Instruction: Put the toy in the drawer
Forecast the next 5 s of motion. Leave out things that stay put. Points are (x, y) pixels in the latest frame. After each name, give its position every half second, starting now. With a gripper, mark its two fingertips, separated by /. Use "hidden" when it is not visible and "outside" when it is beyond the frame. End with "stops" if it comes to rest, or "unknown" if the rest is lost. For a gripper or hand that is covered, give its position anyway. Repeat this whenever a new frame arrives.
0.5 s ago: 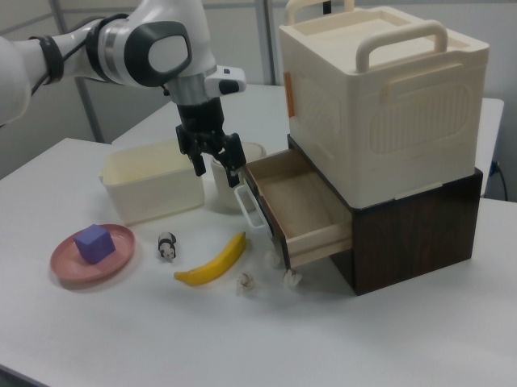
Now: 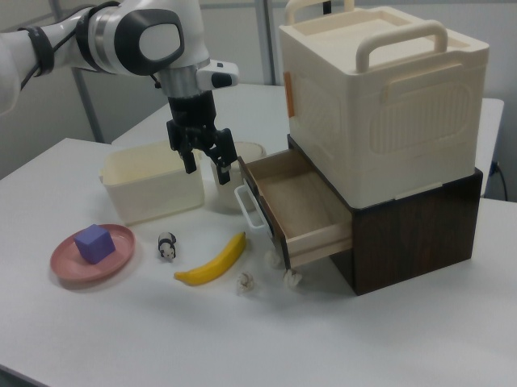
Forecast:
toy panda: (167, 246) (167, 246) (167, 246) (167, 246) (167, 246) (167, 246) (166, 249) (165, 251) (181, 232) (215, 192) (243, 184)
gripper: (225, 182)/(194, 172) (225, 184)/(194, 174) (221, 188)/(190, 179) (209, 208)/(178, 199) (195, 233)/(164, 225) (198, 237)/(162, 236) (170, 243)/(143, 245) (174, 247)/(156, 249) (186, 230)/(171, 232) (226, 187)/(211, 187) (252, 172)/(236, 170)

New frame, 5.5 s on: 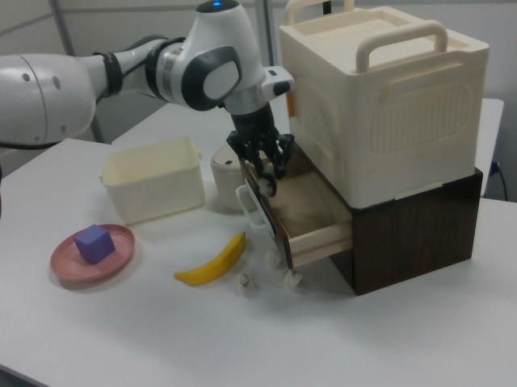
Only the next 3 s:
toy panda: (267, 181) (281, 195) (291, 205) stops
gripper: (280, 176)/(264, 175) (302, 195)/(286, 193) (309, 194)/(276, 190) (288, 163)/(255, 159) (219, 172)/(186, 167) (201, 186)/(169, 180) (184, 185)/(154, 179)

